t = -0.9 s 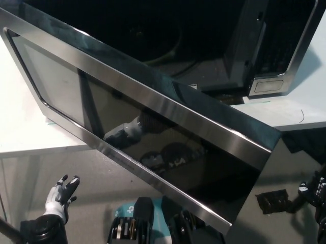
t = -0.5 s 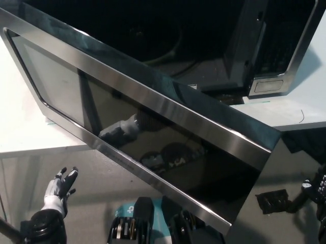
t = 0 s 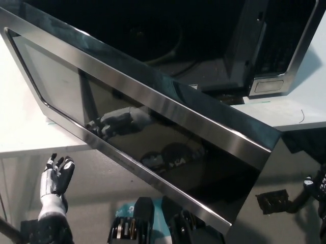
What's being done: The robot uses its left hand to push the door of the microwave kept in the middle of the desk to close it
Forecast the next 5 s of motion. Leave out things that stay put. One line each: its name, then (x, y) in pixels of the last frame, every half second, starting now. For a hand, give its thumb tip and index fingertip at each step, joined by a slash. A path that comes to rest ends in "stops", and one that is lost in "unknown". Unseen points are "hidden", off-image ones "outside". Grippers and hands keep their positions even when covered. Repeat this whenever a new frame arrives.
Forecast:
stainless steel microwave door: (142, 115) (142, 115) (142, 115) (142, 114) (144, 110) (147, 98) (150, 72) (145, 50) (142, 44) (144, 44) (145, 44)
left hand: (68, 158)/(55, 155) (45, 178)/(30, 171) (39, 185)/(23, 172) (58, 158)/(43, 141) (91, 126)/(93, 118) (135, 103)/(148, 103) (190, 91)/(202, 77) (218, 56)/(240, 18) (224, 35)/(241, 1) (197, 86)/(224, 60) (136, 149)/(154, 118)
right hand: (307, 179)/(322, 169) (311, 179)/(325, 170) (311, 179)/(325, 170) (312, 180)/(325, 171) (310, 183)/(325, 173) (308, 186)/(324, 176) (303, 194)/(320, 184) (301, 194)/(319, 183) (304, 193)/(321, 181) (302, 198)/(319, 186) (303, 197)/(320, 186)

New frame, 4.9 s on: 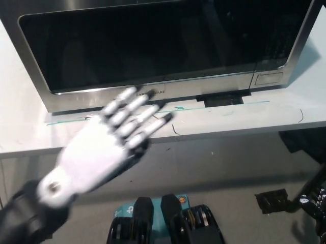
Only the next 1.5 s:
left hand: (147, 142)/(172, 115) (92, 174)/(80, 126) (89, 205)/(69, 163) (84, 214)/(62, 178)
right hand: (302, 198)/(319, 187) (308, 192)/(324, 181) stops

